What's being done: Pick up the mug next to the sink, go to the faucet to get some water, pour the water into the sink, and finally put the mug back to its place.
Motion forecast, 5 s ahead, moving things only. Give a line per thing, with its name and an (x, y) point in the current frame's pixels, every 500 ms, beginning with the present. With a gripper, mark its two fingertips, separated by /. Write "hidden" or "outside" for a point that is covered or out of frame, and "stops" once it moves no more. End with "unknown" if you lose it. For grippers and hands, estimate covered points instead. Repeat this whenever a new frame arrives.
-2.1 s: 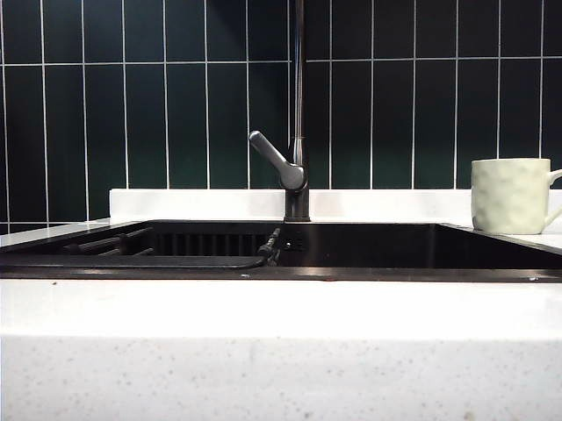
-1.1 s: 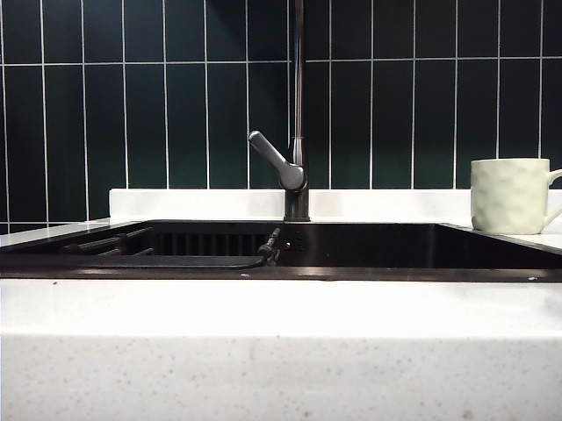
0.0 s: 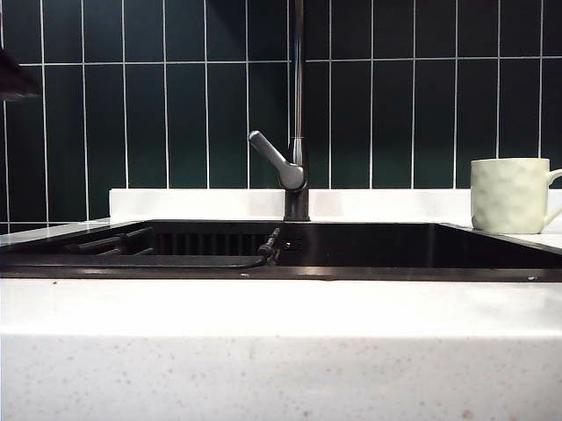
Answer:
robot's left gripper: (14, 88)/(34, 82) (102, 136)/(119, 134) (127, 139)/(152, 138) (149, 139)/(173, 137) (154, 147)/(177, 143) (156, 146)/(179, 142) (173, 137)/(195, 131) (180, 153)/(202, 148) stops
robot's right gripper: outside outside outside outside (556, 179)/outside (556, 177)/outside outside outside (560, 189)/outside (560, 195)/outside outside

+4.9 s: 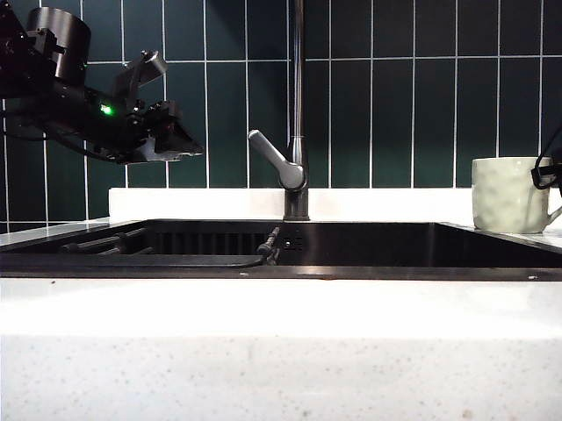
pale green dimpled mug: (515, 195) (513, 193) (514, 188) (521, 172) (481, 149) (417, 109) (348, 69) (297, 54) (293, 44) (294, 49) (297, 55)
robot's left gripper: (180, 153)/(201, 148) (180, 156)/(202, 150) (184, 155)/(204, 149) (186, 153)/(206, 147) (188, 140)/(208, 133) (202, 142)/(220, 135) (235, 142)/(249, 135) (255, 133)/(269, 126) (267, 141)/(275, 130) (264, 146)/(274, 138) (260, 148)/(272, 141)
robot's right gripper: outside outside outside outside (527, 130)/(531, 130) (451, 78)/(454, 78) (382, 69)/(385, 70) (331, 57)/(334, 58) (329, 45)/(331, 47) (329, 48)/(332, 49) (331, 52)/(334, 53)

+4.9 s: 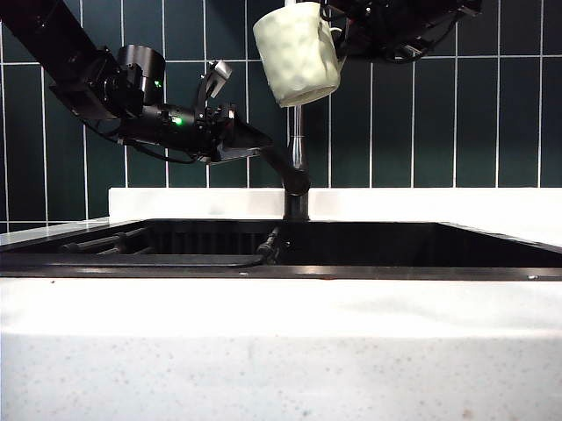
pale green dimpled mug: (297, 54) (297, 58) (300, 62) (348, 74) (391, 130) (418, 145) (403, 136) (435, 143) (483, 162) (520, 181) (528, 187)
robot's left gripper: (260, 148)/(272, 141) (258, 150)/(271, 143) (247, 144)/(264, 139) (242, 77)/(243, 76) (176, 59)/(179, 58) (57, 51)/(60, 49) (14, 67)/(17, 65) (16, 65)/(19, 63) (14, 64)/(17, 62) (13, 71)/(16, 69) (12, 72)/(16, 71)
robot's right gripper: (331, 51)/(334, 52) (331, 53)/(334, 54) (332, 55)/(334, 56) (377, 58)/(379, 58) (391, 98)/(393, 97) (387, 107)/(387, 104) (354, 89)/(353, 84) (408, 95)/(411, 91) (535, 147)/(539, 146) outside outside

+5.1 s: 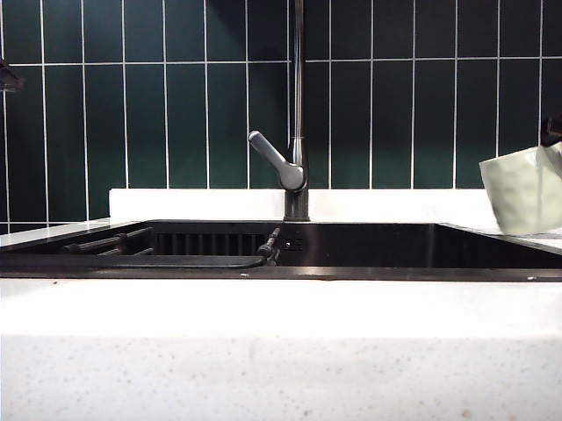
robot's left gripper: (13, 73)/(16, 71) (14, 74)/(18, 72) (10, 91)/(14, 89) outside outside outside outside outside outside stops

